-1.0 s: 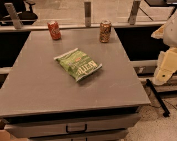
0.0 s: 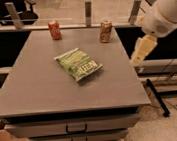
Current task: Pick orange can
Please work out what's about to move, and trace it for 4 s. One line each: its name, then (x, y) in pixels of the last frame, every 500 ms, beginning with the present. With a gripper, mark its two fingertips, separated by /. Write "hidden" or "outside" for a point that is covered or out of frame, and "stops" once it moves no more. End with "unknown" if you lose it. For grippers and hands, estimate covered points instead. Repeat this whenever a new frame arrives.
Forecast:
robot gripper: (133, 64)/(135, 24) (116, 45)/(127, 9) (113, 40)/(125, 5) (112, 39)/(123, 9) (109, 35)/(118, 19) (104, 35)/(111, 21) (102, 33)/(107, 23) (100, 32)/(104, 24) (99, 30)/(101, 26)

